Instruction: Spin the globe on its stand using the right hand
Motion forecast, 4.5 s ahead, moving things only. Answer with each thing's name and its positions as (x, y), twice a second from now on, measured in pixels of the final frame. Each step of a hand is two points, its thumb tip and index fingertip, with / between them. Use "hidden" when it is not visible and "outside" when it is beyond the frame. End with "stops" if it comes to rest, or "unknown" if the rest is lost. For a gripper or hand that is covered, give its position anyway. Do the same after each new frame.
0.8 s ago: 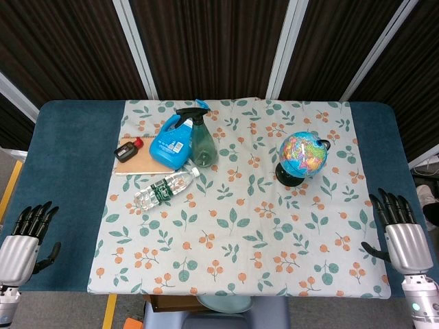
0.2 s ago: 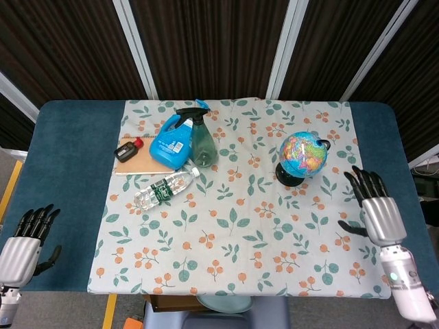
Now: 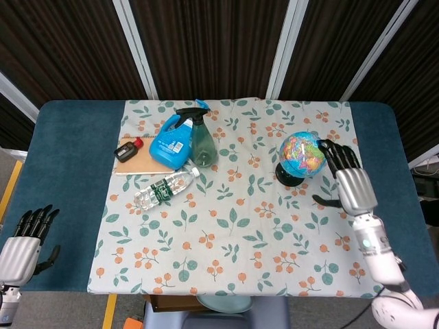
right robot hand: (313, 196)/(319, 146) (287, 171)/(292, 121) (299, 169)/(305, 121) (311, 166)/(318, 121) (327, 162)/(333, 117) (314, 181)/(317, 131) (296, 171)/(296, 121) (301, 164)/(304, 115) (313, 163)/(317, 115) (323, 163)/(327, 117)

